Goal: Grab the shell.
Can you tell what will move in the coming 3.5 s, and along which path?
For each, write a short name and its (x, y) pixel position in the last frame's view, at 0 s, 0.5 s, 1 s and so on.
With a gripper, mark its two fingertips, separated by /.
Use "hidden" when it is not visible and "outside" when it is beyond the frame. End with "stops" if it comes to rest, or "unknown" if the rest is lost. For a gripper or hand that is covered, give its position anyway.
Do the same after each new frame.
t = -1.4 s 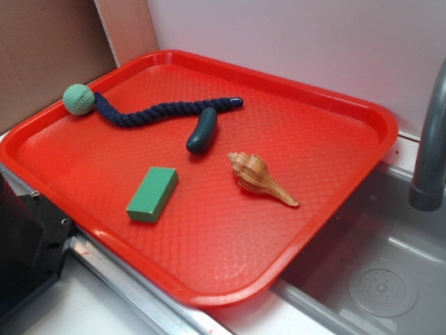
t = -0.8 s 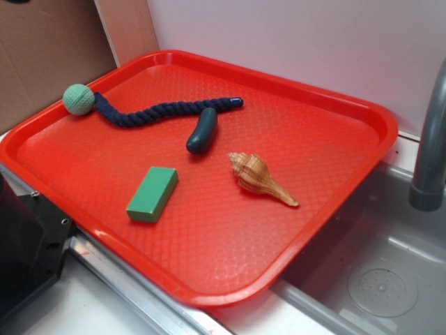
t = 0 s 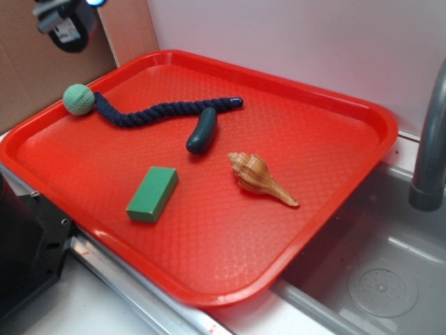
tan spiral seashell: (258, 177) (258, 177) (258, 177) (260, 184) (256, 188) (212, 137) (167, 85) (123, 33)
robot's right gripper: (118, 13)/(102, 47) (202, 59)/(174, 100) (246, 118)/(213, 153) (270, 168)/(235, 203) (275, 181)/(247, 213) (275, 183)/(254, 210) (230, 123)/(222, 148) (130, 33)/(146, 49)

